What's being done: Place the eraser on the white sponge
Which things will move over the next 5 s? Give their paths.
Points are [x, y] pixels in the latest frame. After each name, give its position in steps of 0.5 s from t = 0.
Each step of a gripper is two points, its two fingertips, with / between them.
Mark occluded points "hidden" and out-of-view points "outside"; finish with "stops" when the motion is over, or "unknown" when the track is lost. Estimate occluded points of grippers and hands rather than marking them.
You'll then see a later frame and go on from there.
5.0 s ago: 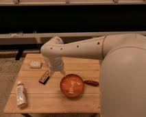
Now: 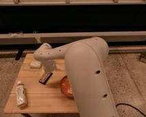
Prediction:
robot gripper: [41, 77]/[64, 70] [41, 77]/[63, 71] [41, 77]/[63, 71] [41, 77]/[62, 72] [41, 78]/[61, 73] [41, 78]/[61, 74] [41, 78]/[60, 74] [41, 78]/[60, 75] [41, 78]/[59, 76] [41, 78]/[59, 77] [41, 79]/[58, 77]

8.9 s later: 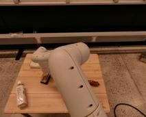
black eraser with label: [47, 77] [47, 77] [47, 77] [47, 75] [47, 72] [48, 70] [49, 67] [49, 64] [49, 62] [45, 61] [43, 61]
robot gripper: [42, 78]/[52, 78] [43, 78]/[51, 78] [43, 78]/[50, 78] [44, 76]/[51, 75] [44, 73]/[51, 73] [44, 70]/[52, 70] [45, 68]/[52, 67] [45, 65]/[53, 64] [45, 62]/[52, 62] [41, 62]/[49, 61] [40, 61]/[47, 61]

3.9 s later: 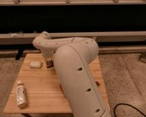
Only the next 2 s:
black eraser with label: [50, 62] [45, 61] [44, 61] [40, 61] [37, 61]
robot gripper: [46, 63]/[53, 62] [42, 62]/[49, 61] [40, 61]/[47, 61] [36, 61]/[43, 60] [34, 61]/[41, 60]

